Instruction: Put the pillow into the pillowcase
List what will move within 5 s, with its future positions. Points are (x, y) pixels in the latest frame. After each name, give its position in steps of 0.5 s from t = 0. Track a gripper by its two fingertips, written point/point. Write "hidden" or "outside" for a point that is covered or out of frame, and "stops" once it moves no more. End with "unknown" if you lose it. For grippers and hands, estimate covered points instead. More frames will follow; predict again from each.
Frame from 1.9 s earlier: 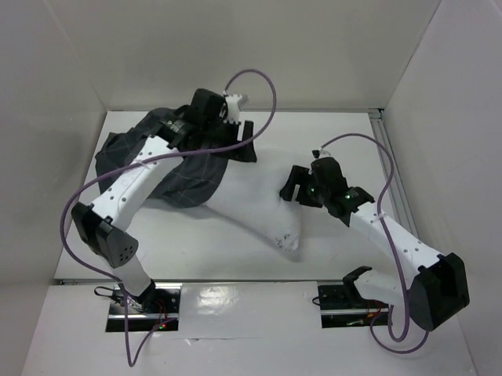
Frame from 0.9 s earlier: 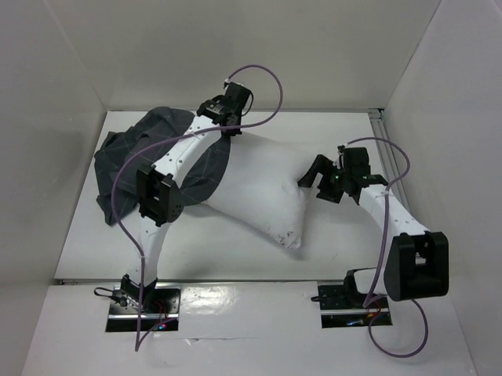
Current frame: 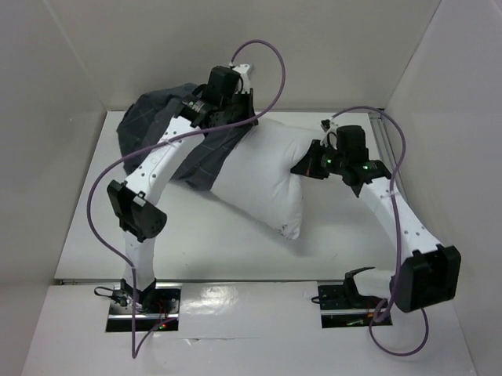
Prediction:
white pillow: (242, 160) (261, 165) (274, 163) (280, 162) (279, 162) (279, 161) (271, 156) (262, 148) (256, 151) (254, 172) (245, 164)
dark grey checked pillowcase: (184, 134) (230, 107) (238, 108) (241, 109) (241, 109) (241, 109) (236, 108) (211, 113) (194, 125) (194, 149) (164, 131)
robot's left gripper: (259, 123)/(259, 123) (290, 146)/(292, 146) (218, 123)/(240, 124) (205, 180)/(223, 180) (217, 159)/(236, 161) (220, 146)/(223, 146) (231, 157)/(231, 157) (244, 141)/(244, 141) (276, 127)/(276, 127) (263, 152)/(263, 152) (260, 122)/(275, 121)
robot's right gripper: (292, 170)/(292, 170) (292, 197)/(292, 197) (311, 160)/(334, 170) (306, 178)/(328, 188) (293, 189)/(312, 201) (293, 187)/(313, 199) (287, 189)/(289, 191) (301, 160)/(301, 160) (300, 157)/(300, 157) (312, 183)/(312, 183) (308, 145)/(326, 160)

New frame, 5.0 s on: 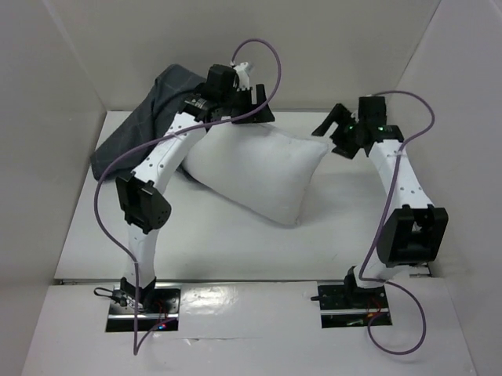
white pillow: (244, 162) (250, 145) (252, 144) (252, 144) (250, 143) (241, 168) (224, 175) (226, 186) (225, 186) (223, 182) (228, 169)
dark grey checked pillowcase: (161, 128) (173, 130) (172, 132) (173, 129) (188, 143) (177, 182) (164, 161) (161, 169) (161, 167) (170, 162) (189, 144)
robot's left gripper: (255, 119)/(274, 118) (201, 86)/(222, 86) (203, 117)/(225, 119) (216, 121)/(216, 121) (282, 134)/(282, 134) (276, 152)/(278, 152) (237, 124)/(249, 124) (231, 121)/(253, 127) (239, 143)/(244, 145) (254, 140)/(254, 140) (288, 139)/(288, 139)
robot's right gripper: (314, 134)/(333, 150) (318, 126)/(338, 139) (311, 147)/(332, 158) (314, 152)/(333, 164) (294, 143)/(294, 143) (271, 186)/(272, 186) (278, 181)/(297, 190) (299, 173)/(318, 185) (291, 192)/(310, 204) (286, 189)/(301, 200) (266, 169)/(266, 169)

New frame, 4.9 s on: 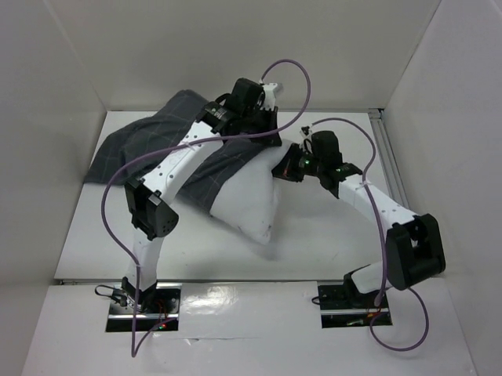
white pillow: (223, 173) (251, 153) (282, 150) (291, 161) (292, 163) (292, 163) (290, 148) (271, 131) (243, 157) (243, 165) (245, 150)
dark grey checked pillowcase: (177, 151) (236, 116) (262, 118) (268, 121) (268, 121) (268, 121) (259, 118) (228, 129) (198, 157) (203, 154) (209, 132)
robot's left gripper: (283, 144)/(283, 144) (298, 150)/(303, 150) (268, 149)/(276, 153) (232, 196)/(253, 203) (244, 179)/(257, 183) (251, 177)/(251, 177) (252, 172)/(252, 172) (291, 143)/(291, 143) (282, 148)/(282, 148) (274, 133)/(274, 133) (253, 114)/(273, 113)
robot's right gripper: (267, 172)/(267, 172) (270, 193)/(270, 193) (332, 165)/(347, 182) (333, 171)/(353, 188) (347, 167)/(370, 184) (300, 195)/(320, 206) (288, 200)/(288, 200) (297, 129)/(297, 129) (287, 163)/(287, 164) (300, 185)/(300, 185) (308, 140)/(321, 158)

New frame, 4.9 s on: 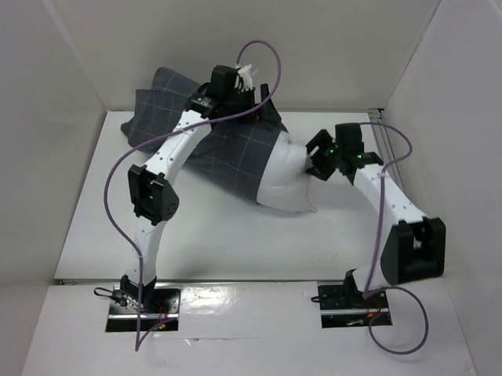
white pillow: (242, 156) (252, 136) (259, 123) (255, 128) (248, 143) (246, 150) (242, 145) (228, 137) (220, 193) (208, 213) (210, 215)
dark grey checked pillowcase: (207, 134) (212, 127) (216, 123) (213, 125) (206, 130) (202, 132) (204, 131) (202, 136) (177, 209) (173, 221) (174, 223)
robot's left gripper: (262, 121)/(281, 119) (226, 83)/(234, 83) (253, 143)/(271, 148) (249, 144)/(268, 150) (251, 139)/(273, 145) (245, 145)/(261, 151) (255, 141)/(255, 141) (299, 135)/(299, 135) (293, 165)/(293, 165) (279, 147)/(283, 148) (233, 161)/(255, 164)
robot's right gripper: (296, 155)/(308, 170) (324, 129)/(341, 144) (312, 147)/(333, 158) (313, 147)/(313, 147) (283, 178)/(300, 185) (299, 177)/(320, 188) (294, 165)/(309, 177) (282, 136)/(282, 136) (261, 172)/(261, 172) (268, 196)/(268, 196) (273, 191)/(291, 198)

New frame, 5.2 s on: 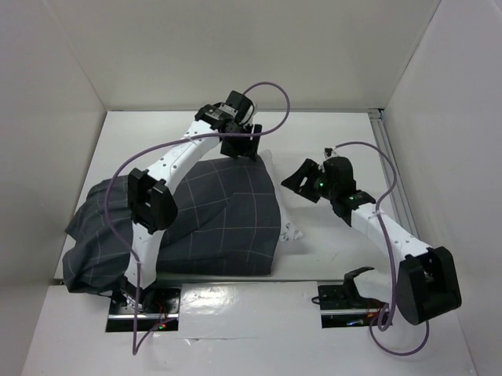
white pillow: (210, 216) (203, 218) (199, 222) (199, 222) (208, 198) (219, 168) (228, 157) (235, 155) (235, 155) (235, 154) (211, 139)
dark grey checked pillowcase: (174, 224) (167, 226) (164, 230) (164, 230) (181, 197) (202, 156) (212, 143) (213, 143) (213, 142) (213, 140) (184, 132)
robot's left gripper: (238, 158)/(257, 160) (255, 156)/(255, 156) (247, 156)/(264, 160) (245, 160)/(245, 160) (267, 160)/(267, 160) (286, 153)/(286, 153) (285, 138)/(304, 138) (224, 194)/(248, 203) (217, 211)/(236, 218) (222, 207)/(222, 207) (243, 181)/(243, 181)
robot's right gripper: (283, 182)/(295, 189) (264, 187)/(264, 187) (262, 191)/(262, 191) (263, 191)/(263, 191) (243, 200)/(243, 200) (245, 196)/(245, 196) (278, 166)/(288, 176) (297, 177)/(310, 189) (295, 185)/(308, 197) (264, 206)/(274, 213) (245, 169)/(245, 169)

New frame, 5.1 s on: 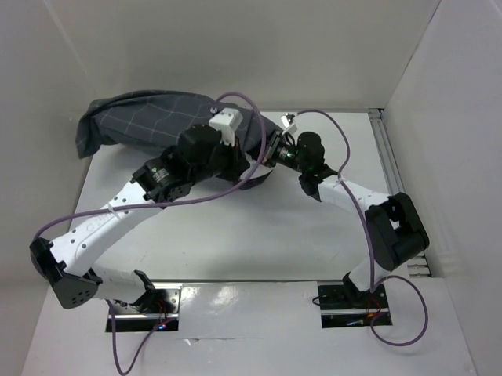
white pillow: (205, 136) (183, 170) (190, 202) (221, 181) (232, 144) (222, 126) (221, 127) (221, 127) (220, 127) (218, 126) (215, 124)
dark grey checked pillowcase: (177, 130) (142, 184) (151, 219) (183, 185) (202, 142) (189, 135) (188, 135) stops
robot's left gripper: (250, 166)/(250, 166) (252, 163)/(252, 163) (260, 168)/(260, 168) (292, 116)/(292, 116) (263, 62)/(263, 62) (230, 42)/(230, 42) (225, 42)/(225, 42) (224, 42)/(224, 42) (220, 42)/(220, 42) (221, 42)/(221, 42) (210, 41)/(210, 41)
robot's right gripper: (240, 151)/(240, 151) (225, 166)/(225, 166) (238, 186)/(238, 186) (273, 155)/(273, 155) (284, 110)/(304, 111) (312, 127)/(326, 138) (308, 122)/(312, 134) (295, 127)/(299, 138) (302, 118)/(306, 128) (288, 131)/(289, 133) (301, 105)/(301, 105)

